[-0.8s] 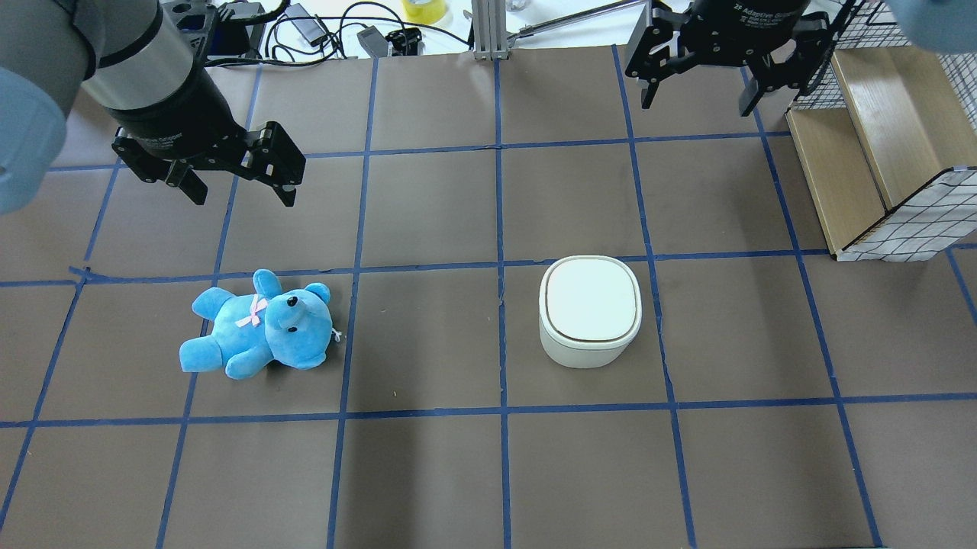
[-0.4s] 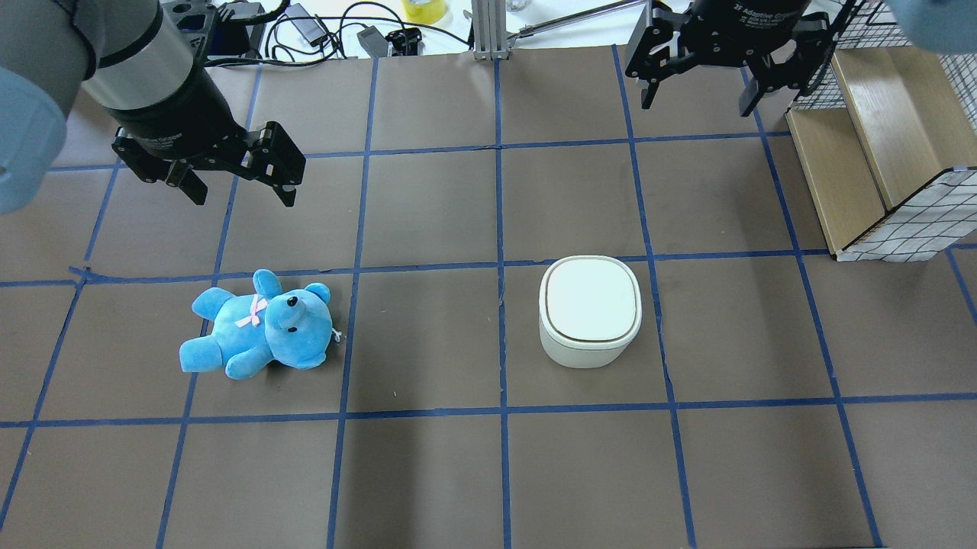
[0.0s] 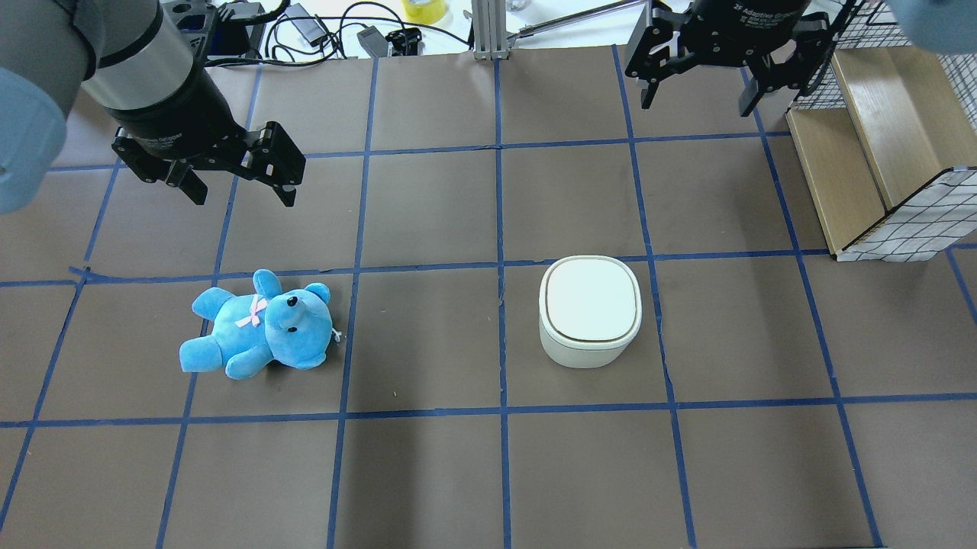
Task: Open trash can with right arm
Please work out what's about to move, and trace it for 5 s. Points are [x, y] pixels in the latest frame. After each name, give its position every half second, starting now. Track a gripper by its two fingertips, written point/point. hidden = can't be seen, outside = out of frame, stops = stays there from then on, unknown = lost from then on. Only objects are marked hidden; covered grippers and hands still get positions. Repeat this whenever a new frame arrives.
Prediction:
robot's right gripper: [649, 101]/[740, 109] [649, 101]/[739, 109] [648, 102]/[739, 110] [650, 103]/[737, 111] [683, 108]/[710, 110] [694, 110]/[694, 110] [662, 147]/[662, 147] [635, 230]/[635, 230] [628, 273]/[628, 273] [623, 290]/[623, 290] [622, 293]/[622, 293]

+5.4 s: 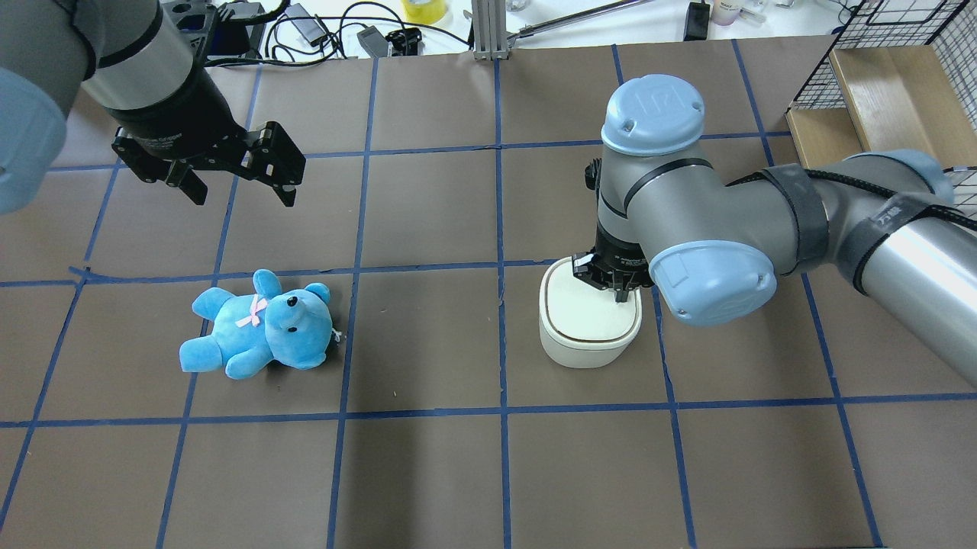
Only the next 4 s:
robot's right gripper: [622, 295]/[622, 295] [622, 299]/[622, 299] [622, 297]/[622, 297] [604, 278]/[639, 277] [594, 214]/[673, 211] [606, 153]/[696, 150] [645, 129]/[733, 129] [666, 113]/[756, 114] [663, 108]/[753, 109]

